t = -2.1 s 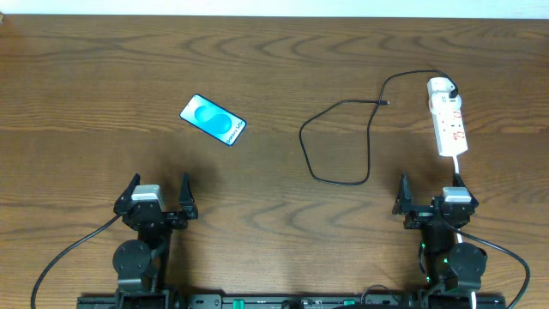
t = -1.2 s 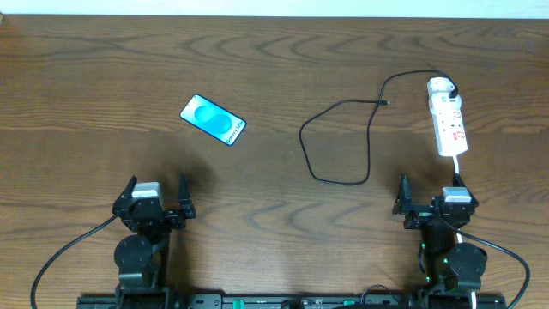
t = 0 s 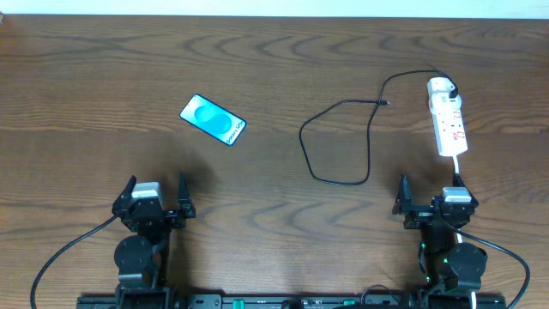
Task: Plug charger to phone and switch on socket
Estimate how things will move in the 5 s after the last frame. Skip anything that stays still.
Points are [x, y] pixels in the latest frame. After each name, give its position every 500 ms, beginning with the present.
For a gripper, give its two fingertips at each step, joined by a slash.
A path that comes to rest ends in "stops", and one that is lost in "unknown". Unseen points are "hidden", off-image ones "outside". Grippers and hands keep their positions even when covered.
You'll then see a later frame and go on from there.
robot's left gripper: [132, 182]/[178, 179] [124, 176]/[171, 170] [118, 152]/[167, 143] [162, 146]/[204, 139] [150, 141]/[187, 115] [166, 116]/[196, 87] [183, 119]/[207, 90] [189, 125]/[203, 104] [189, 135]/[207, 101] [204, 131]/[226, 102] [198, 130]/[221, 101]

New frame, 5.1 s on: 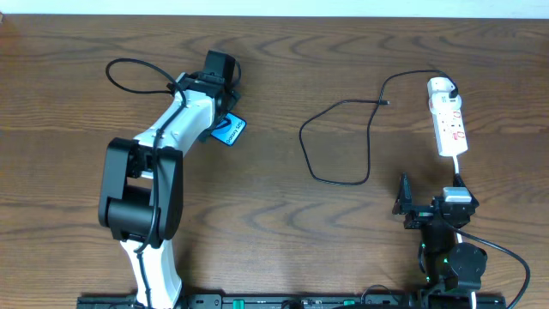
blue-screen Galaxy phone: [213, 120] [213, 120] [213, 120] [211, 123] [210, 126] [211, 128] [211, 130] [215, 143] [218, 150] stops
robot's left gripper: [198, 130]/[221, 102] [196, 135]/[220, 108] [194, 133]/[218, 107] [193, 136]/[218, 112] [192, 143]/[220, 122] [192, 145]/[221, 124] [202, 148]/[229, 128] [206, 162]/[231, 145] [209, 167]/[240, 149] [207, 163]/[241, 146] [205, 162]/[236, 143]

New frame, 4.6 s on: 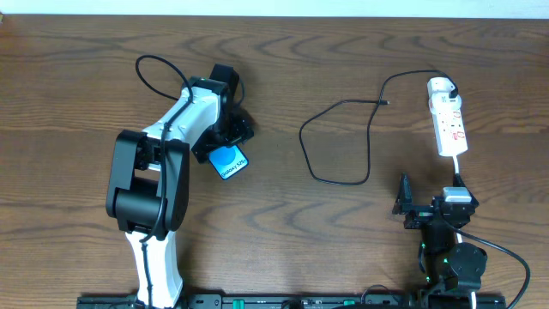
blue-screen Galaxy phone: [219, 149] [219, 149] [220, 149] [219, 148] [219, 150] [224, 158] [249, 158] [267, 158] [272, 158] stops
robot's left gripper: [207, 162]/[240, 145] [205, 161]/[236, 142] [206, 160]/[234, 141] [208, 157]/[231, 142] [203, 160]/[226, 145] [213, 168]/[238, 151] [245, 168]/[266, 148] [267, 168]/[286, 144] [271, 168]/[289, 143] stops
robot's right gripper: [406, 176]/[455, 175] [406, 176]/[455, 175] [406, 176]/[455, 175] [406, 176]/[455, 175] [406, 176]/[455, 175] [406, 176]/[455, 175] [406, 176]/[455, 175] [406, 176]/[455, 175] [406, 175]/[455, 175] [395, 176]/[441, 169] [403, 167]/[444, 165]

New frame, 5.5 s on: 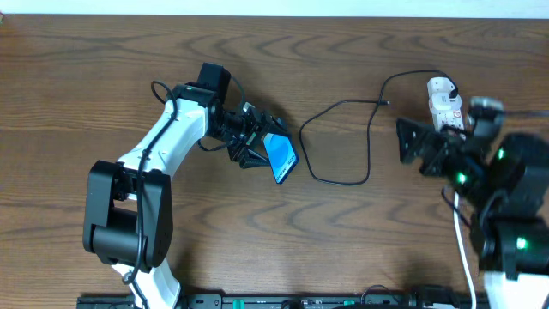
black charger cable: [365, 127] [365, 127] [365, 127] [365, 127] [365, 127] [365, 127] [365, 127] [365, 127] [367, 130] [377, 144] [388, 158]
robot's right gripper: [402, 113]/[439, 120] [383, 94]/[408, 109] [380, 75]/[401, 108] [376, 57]/[392, 85] [363, 87]/[370, 112] [357, 91]/[361, 113] [355, 96]/[359, 114] [362, 94]/[364, 110] [358, 100]/[360, 109] [350, 99]/[350, 99] [345, 145]/[345, 145]

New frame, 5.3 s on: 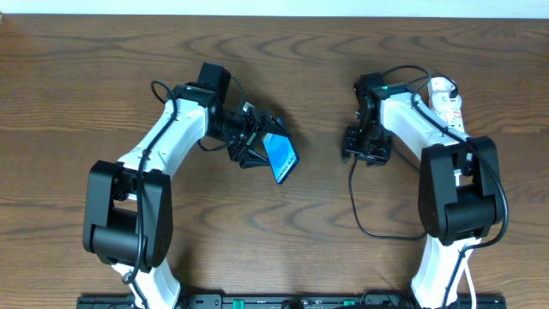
blue-screen Galaxy phone: [275, 154] [275, 154] [275, 154] [274, 153] [267, 151] [255, 145] [250, 142] [253, 138] [261, 137] [258, 140] [257, 143]
black charger cable: [395, 167] [395, 167] [395, 167] [394, 167] [391, 169] [387, 174] [383, 177] [384, 180] stops
robot's left gripper: [273, 161]/[290, 137] [273, 161]/[290, 137] [273, 161]/[290, 137] [273, 161]/[290, 137] [262, 161]/[281, 139] [246, 151]/[268, 133] [240, 150]/[264, 135] [246, 143]/[273, 131] [250, 143]/[276, 127] [246, 149]/[271, 131] [247, 156]/[272, 138]
robot's right gripper: [342, 162]/[364, 167] [351, 164]/[357, 166] [346, 157]/[363, 164] [353, 159]/[353, 159] [340, 157]/[340, 157] [335, 179]/[335, 179] [311, 194]/[311, 194] [315, 200]/[315, 200] [294, 203]/[294, 203] [290, 202]/[290, 202] [300, 210]/[300, 210]

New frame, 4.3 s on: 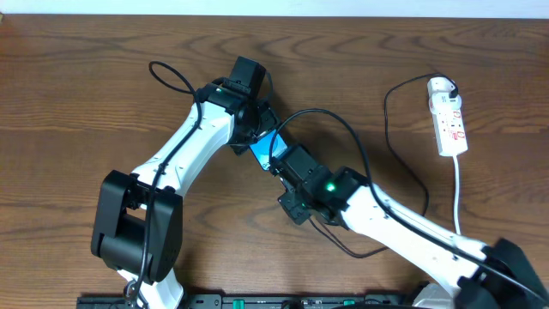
black charger cable: [377, 179] [378, 182] [392, 177] [394, 181] [389, 184] [384, 184] [379, 181] [375, 179] stops
robot's left gripper: [250, 145]/[275, 128] [246, 151]/[270, 134] [251, 141]/[276, 121] [257, 150]/[284, 130] [257, 150]/[283, 130] [251, 148]/[279, 130] [247, 147]/[275, 129] [255, 145]/[284, 129] stops
robot's right gripper: [289, 201]/[289, 201] [288, 206]/[288, 206] [344, 190]/[344, 190] [350, 199]/[350, 199] [321, 224]/[321, 224] [313, 209]/[313, 209] [301, 203]/[301, 203] [292, 201]/[292, 201] [290, 199]/[290, 199] stops

